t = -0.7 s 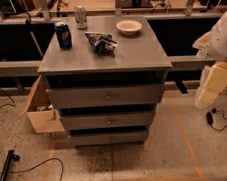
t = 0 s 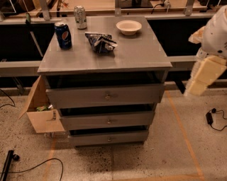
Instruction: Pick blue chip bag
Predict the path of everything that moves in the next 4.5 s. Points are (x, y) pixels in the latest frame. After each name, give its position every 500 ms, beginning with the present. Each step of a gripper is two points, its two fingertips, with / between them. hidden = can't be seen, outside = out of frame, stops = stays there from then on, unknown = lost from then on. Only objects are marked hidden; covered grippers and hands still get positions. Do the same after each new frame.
blue chip bag: (101, 42) (101, 42) (101, 42) (101, 42) (101, 42) (100, 42) (99, 42) (100, 44) (108, 39) (113, 33)
robot gripper: (188, 95)/(190, 40) (154, 77)/(164, 30) (119, 59)/(137, 21) (93, 46)/(115, 18) (90, 52)/(110, 27) (91, 57)/(107, 35) (93, 54)/(104, 36) (99, 45)/(104, 37) (108, 37)/(111, 31) (115, 32)/(118, 25)

